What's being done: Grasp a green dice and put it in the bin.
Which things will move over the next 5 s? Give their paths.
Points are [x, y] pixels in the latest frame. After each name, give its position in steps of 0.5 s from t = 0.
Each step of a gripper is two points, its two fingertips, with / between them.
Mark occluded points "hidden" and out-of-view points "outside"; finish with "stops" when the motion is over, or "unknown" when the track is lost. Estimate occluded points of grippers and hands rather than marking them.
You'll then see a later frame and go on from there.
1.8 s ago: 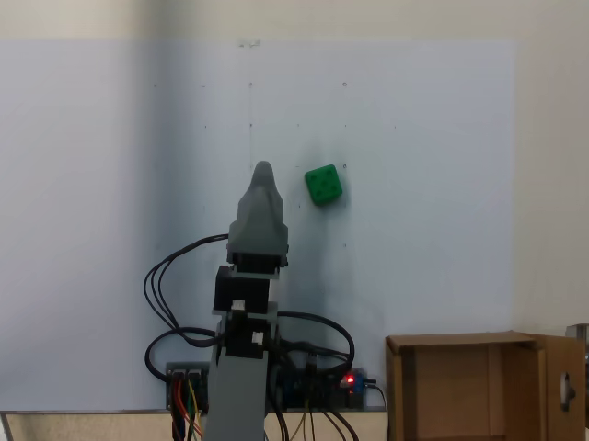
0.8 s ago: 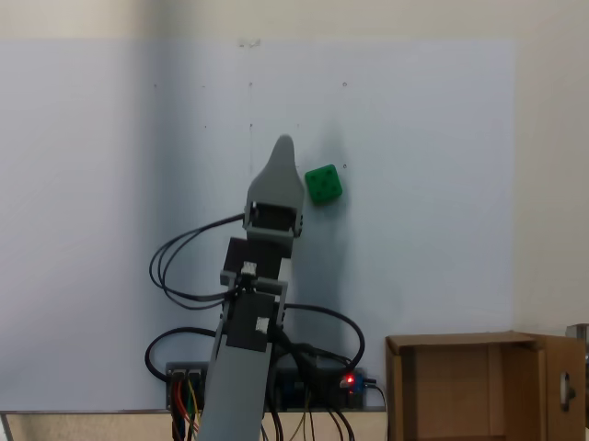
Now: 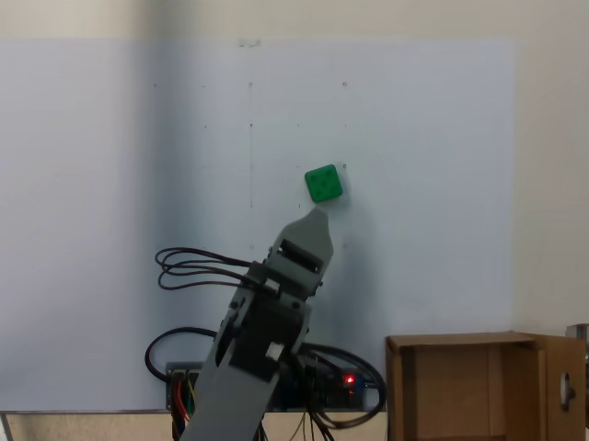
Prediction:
gripper: [320, 206]/[294, 245] [324, 254]/[283, 284] [323, 201]/[285, 235] [314, 180]/[274, 212] [323, 174]/[281, 203] [326, 164]/[282, 187] [340, 181]/[295, 199] [347, 175]/[303, 191] [350, 174]/[306, 189] [345, 183]/[306, 196] [347, 178]/[307, 191]

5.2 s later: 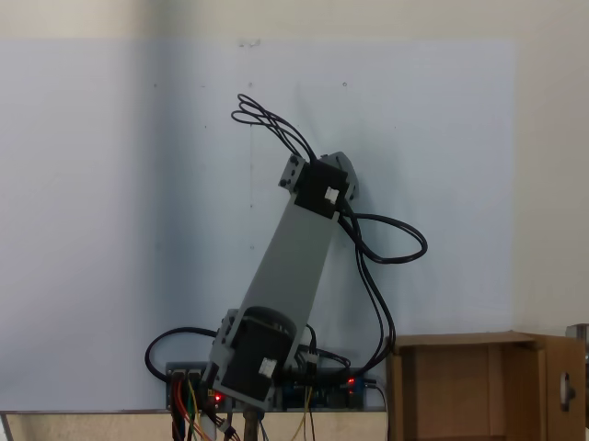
green dice: hidden hidden hidden [397, 227] [459, 345] [457, 389] [458, 375] [458, 365] stops
gripper: [342, 178]/[309, 189] [333, 186]/[311, 192] [360, 167]/[334, 173] [423, 204]/[393, 202] [485, 376]/[457, 363] [490, 410]/[455, 395] [543, 423]/[483, 398] [539, 192]/[476, 208] [264, 56]/[255, 110] [281, 120]/[270, 160] [288, 136]/[277, 169]

